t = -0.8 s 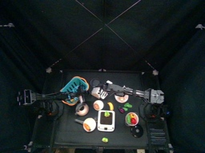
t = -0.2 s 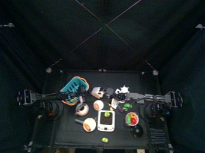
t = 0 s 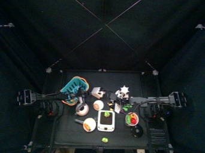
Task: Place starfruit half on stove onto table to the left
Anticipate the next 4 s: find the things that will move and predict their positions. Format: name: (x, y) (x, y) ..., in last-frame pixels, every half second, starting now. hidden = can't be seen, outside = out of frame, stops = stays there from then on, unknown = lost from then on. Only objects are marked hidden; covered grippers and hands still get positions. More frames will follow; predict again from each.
green starfruit half: (107, 114) (107, 114) (107, 114) (107, 114) (107, 114) (107, 114) (105, 113) (100, 113) (95, 113)
robot's left gripper: (90, 95) (92, 106) (100, 115) (106, 114) (106, 114) (107, 114) (107, 114) (103, 113) (95, 112)
robot's right gripper: (110, 105) (114, 110) (120, 110) stops

